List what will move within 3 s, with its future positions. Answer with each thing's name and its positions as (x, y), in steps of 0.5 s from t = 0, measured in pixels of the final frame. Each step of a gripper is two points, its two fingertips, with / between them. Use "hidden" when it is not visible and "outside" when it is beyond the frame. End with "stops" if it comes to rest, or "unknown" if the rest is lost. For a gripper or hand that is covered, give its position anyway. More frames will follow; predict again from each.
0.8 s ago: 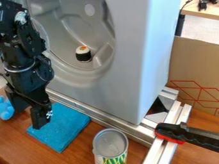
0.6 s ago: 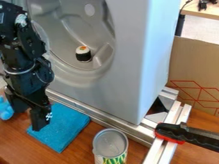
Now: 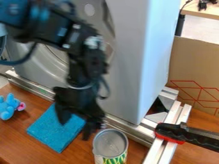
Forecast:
tin can with green and yellow label: (111, 152) (111, 152) (111, 152) (111, 152) (111, 152) (105, 156) (95, 163)
black robot gripper: (63, 125)/(85, 140) (87, 119)/(110, 133) (96, 127)/(118, 141) (98, 129)/(120, 144) (91, 133)/(112, 150) (78, 145)/(99, 161) (62, 163)/(84, 163)

